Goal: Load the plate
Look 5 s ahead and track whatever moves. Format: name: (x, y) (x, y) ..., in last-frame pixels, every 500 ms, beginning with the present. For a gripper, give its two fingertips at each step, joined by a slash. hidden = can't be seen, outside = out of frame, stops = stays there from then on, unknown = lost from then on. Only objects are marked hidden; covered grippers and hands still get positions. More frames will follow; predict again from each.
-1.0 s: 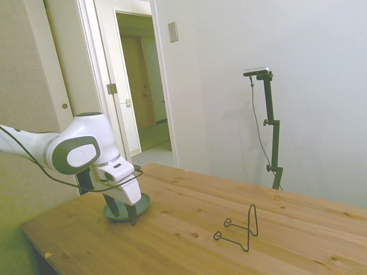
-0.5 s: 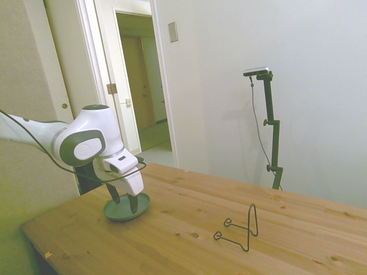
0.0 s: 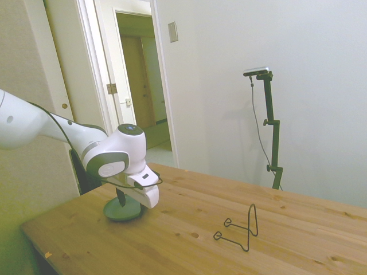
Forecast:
blue-green plate: (127, 207) (127, 207) (127, 207) (127, 207) (127, 207) (127, 207) (126, 207) (132, 208) (151, 204) (174, 200) (208, 193)
gripper: (141, 216)/(125, 205) (146, 211)/(130, 200) (145, 210)/(129, 200) (145, 212)/(130, 202) (147, 213)/(133, 204) (146, 213)/(138, 208) (143, 212)/(142, 211) (144, 209)/(144, 209) (158, 201)/(158, 201) (187, 193)/(187, 193) (216, 175)/(216, 175)

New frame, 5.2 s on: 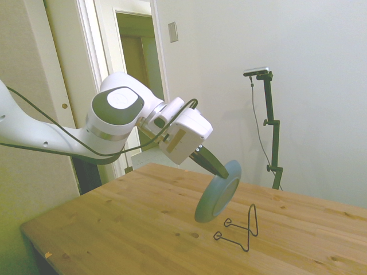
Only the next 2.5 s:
blue-green plate: (218, 191) (235, 192) (240, 193) (236, 200) (237, 207) (238, 211)
gripper: (222, 174)/(222, 174) (241, 172)/(241, 172) (240, 171)/(240, 171) (237, 178)/(237, 178) (238, 187)/(238, 187) (239, 187)/(238, 189)

